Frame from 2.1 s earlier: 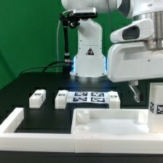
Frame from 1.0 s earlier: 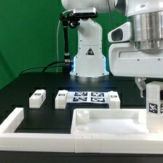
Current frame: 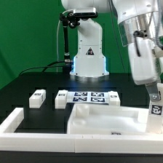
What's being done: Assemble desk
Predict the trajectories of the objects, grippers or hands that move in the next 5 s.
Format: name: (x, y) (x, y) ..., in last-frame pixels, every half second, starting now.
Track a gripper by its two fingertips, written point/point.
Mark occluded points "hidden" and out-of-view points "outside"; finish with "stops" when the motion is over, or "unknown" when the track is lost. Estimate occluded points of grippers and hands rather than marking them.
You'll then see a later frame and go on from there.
white square tabletop: (115, 123) (107, 122) (103, 121) stops
white table leg: (156, 109) (144, 107) (139, 106) stops
gripper: (157, 98)/(157, 100) (160, 99)/(154, 102) (162, 98)/(153, 102) outside/(162, 79) outside outside (158, 75)/outside (146, 88)/outside (134, 94)/(160, 91) (121, 96)/(145, 93) (113, 96)/(136, 94)

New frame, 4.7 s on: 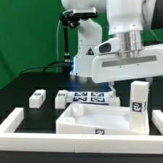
white table leg: (114, 100) (114, 100) (114, 100) (114, 100) (114, 100) (114, 100) (114, 100) (113, 100) (111, 98) (103, 89) (96, 79)
gripper: (121, 96)/(145, 94) (107, 94)/(130, 91) (108, 96)/(130, 93) (108, 101)/(129, 99) (101, 102)/(123, 101) (102, 102)/(124, 101) (104, 104)/(122, 104) (108, 104)/(118, 104) (107, 96)/(116, 96) (88, 73)/(99, 72) (86, 77)/(97, 76)

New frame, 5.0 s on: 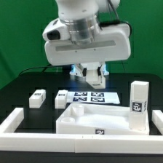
white square tabletop: (103, 121) (103, 121) (103, 121) (103, 121) (103, 121) (103, 121) (103, 121) (103, 121) (105, 121) (107, 121) (108, 121)
white table leg: (96, 79) (89, 83) (82, 86) (73, 82) (72, 85) (73, 90) (71, 91) (73, 92) (68, 96) (72, 99) (72, 98)
gripper: (86, 77)/(97, 76) (78, 69)/(89, 68) (73, 70)/(85, 69) (67, 61)/(79, 61) (63, 64)/(76, 64) (66, 70)/(77, 70) (64, 70)/(76, 71) (67, 72)/(79, 72) (62, 76)/(74, 77) (66, 79)/(78, 81) (63, 81)/(84, 83)

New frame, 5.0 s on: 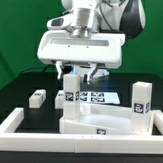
white square tabletop: (108, 121) (108, 121) (108, 121) (108, 121) (108, 121) (109, 121) (112, 121) (114, 122) (115, 122) stops
white table leg: (141, 107) (141, 107) (141, 107) (141, 107) (141, 107) (144, 106) (149, 106) (151, 106) (152, 106) (153, 106) (154, 106)
white table leg: (72, 98) (72, 98) (72, 98) (72, 98) (72, 98) (74, 99) (77, 101) (79, 102) (80, 102) stops
gripper: (63, 81)/(84, 83) (60, 81)/(87, 83) (57, 79)/(84, 81) (59, 79)/(85, 78) (62, 82)/(89, 80) (69, 81)/(81, 81) (73, 83)/(80, 83) (77, 84)/(78, 85) (72, 86)/(92, 87) (69, 89)/(97, 88) (68, 93)/(92, 93)

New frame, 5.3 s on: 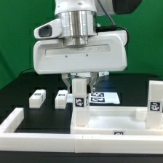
white table leg: (155, 105) (157, 106) (156, 107) (155, 108) (155, 108) (155, 108) (155, 108) (156, 107) (157, 107) (158, 108) (158, 108)
white table leg: (81, 103) (82, 104) (81, 105) (80, 105) (80, 105) (79, 105) (79, 106) (79, 106) (81, 106) (83, 107) (83, 107)
gripper: (74, 93)/(87, 93) (78, 94)/(87, 95) (83, 94)/(83, 95) (80, 89)/(98, 91) (74, 91)/(100, 90) (62, 93)/(92, 91) (71, 92)/(83, 92) (73, 91)/(80, 93) (84, 90)/(83, 93) (77, 90)/(91, 93) (73, 91)/(97, 92)

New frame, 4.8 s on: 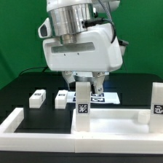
gripper: (75, 90)/(95, 93) (67, 96)/(97, 95) (72, 95)/(91, 95) (76, 93)/(85, 95) (82, 93)/(81, 96) (83, 93)/(79, 97) (85, 92)/(78, 99) (94, 73)/(87, 78) (96, 74)/(90, 79) (113, 71)/(113, 77) (114, 71)/(114, 76)

